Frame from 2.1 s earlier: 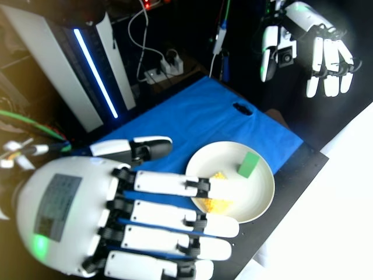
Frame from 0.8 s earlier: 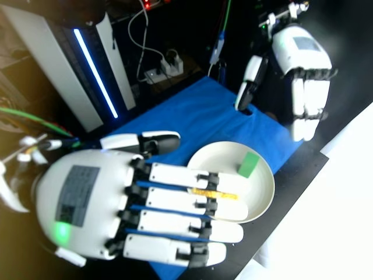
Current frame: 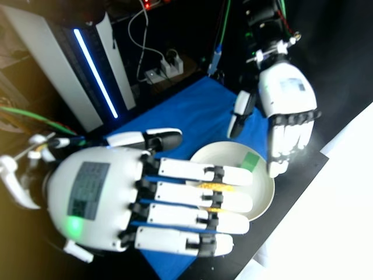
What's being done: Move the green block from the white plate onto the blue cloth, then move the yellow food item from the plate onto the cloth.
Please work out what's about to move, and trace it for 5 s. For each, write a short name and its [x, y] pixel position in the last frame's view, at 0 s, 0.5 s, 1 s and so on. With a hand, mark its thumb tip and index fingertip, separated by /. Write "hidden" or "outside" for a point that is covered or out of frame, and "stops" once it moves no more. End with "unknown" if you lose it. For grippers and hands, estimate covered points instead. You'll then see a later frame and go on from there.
green block: [248, 164] [248, 164] [248, 164] [248, 164] [245, 161] [250, 152] [239, 136] [224, 119] [214, 101] [201, 107] [202, 110]
left robot hand: [181, 138]/[252, 177] [182, 137]/[254, 174] [182, 130]/[252, 173] [182, 127]/[252, 163] [181, 123]/[251, 158] [182, 123]/[252, 156] [181, 122]/[252, 156] [181, 121]/[251, 157] [181, 123]/[250, 159] [183, 124]/[251, 156] [184, 123]/[251, 154]
right robot hand: [231, 137]/[273, 176] [227, 142]/[268, 185] [226, 146]/[261, 188] [226, 150]/[259, 190] [236, 155]/[254, 172] [240, 148]/[258, 162] [232, 132]/[243, 144] [221, 114]/[224, 123] [210, 97]/[210, 109] [199, 101]/[197, 114] [195, 101]/[198, 121]

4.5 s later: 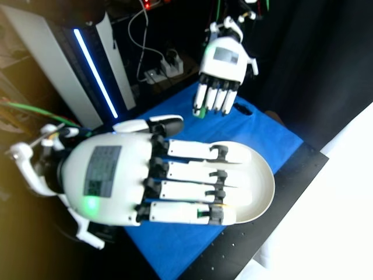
green block: [201, 107] [202, 110] [202, 112] stops
left robot hand: [183, 124]/[251, 156] [184, 123]/[251, 154] [185, 123]/[251, 152] [186, 123]/[251, 150] [189, 134]/[256, 159] [197, 141]/[260, 167] [205, 148]/[264, 176] [213, 156]/[268, 184] [210, 163]/[259, 189] [206, 170]/[250, 194] [210, 180]/[238, 200]
right robot hand: [199, 101]/[197, 114] [195, 101]/[198, 121] [192, 100]/[200, 128] [188, 99]/[201, 135] [185, 87]/[210, 125] [207, 93]/[248, 125] [229, 98]/[285, 125] [251, 103]/[323, 124] [247, 103]/[319, 125] [242, 103]/[315, 126] [241, 104]/[312, 127]

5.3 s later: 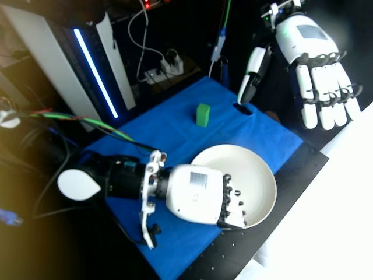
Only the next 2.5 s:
yellow food item: hidden hidden [188, 143] [167, 147] [168, 153] hidden
left robot hand: [211, 178]/[234, 199] [214, 144]/[237, 153] [182, 129]/[206, 132] [160, 136]/[184, 133] [160, 134]/[199, 122] [157, 120]/[209, 106]
right robot hand: [240, 104]/[311, 128] [239, 107]/[307, 134] [240, 109]/[305, 138] [239, 110]/[299, 139] [238, 110]/[298, 139] [230, 107]/[286, 137]

